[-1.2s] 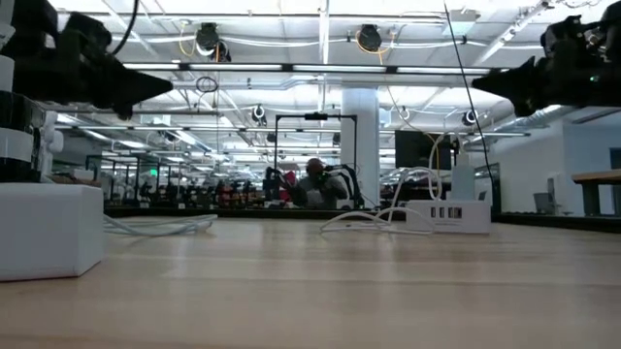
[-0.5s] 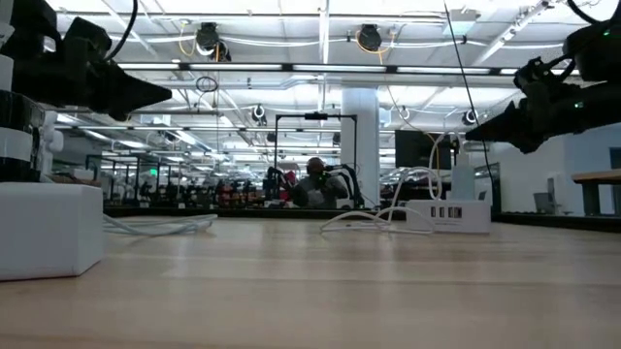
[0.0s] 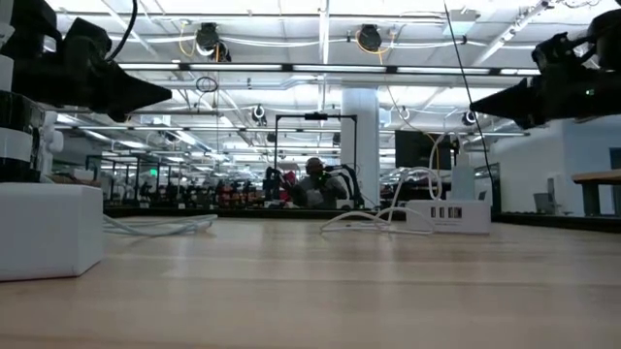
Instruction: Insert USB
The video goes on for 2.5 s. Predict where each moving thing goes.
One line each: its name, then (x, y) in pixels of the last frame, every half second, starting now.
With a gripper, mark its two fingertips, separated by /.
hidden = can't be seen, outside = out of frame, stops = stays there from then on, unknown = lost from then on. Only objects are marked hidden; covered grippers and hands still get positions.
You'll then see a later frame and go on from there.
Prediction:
robot's right gripper: (468, 109)/(468, 109) (465, 129)/(465, 129) (464, 140)/(464, 140) stops

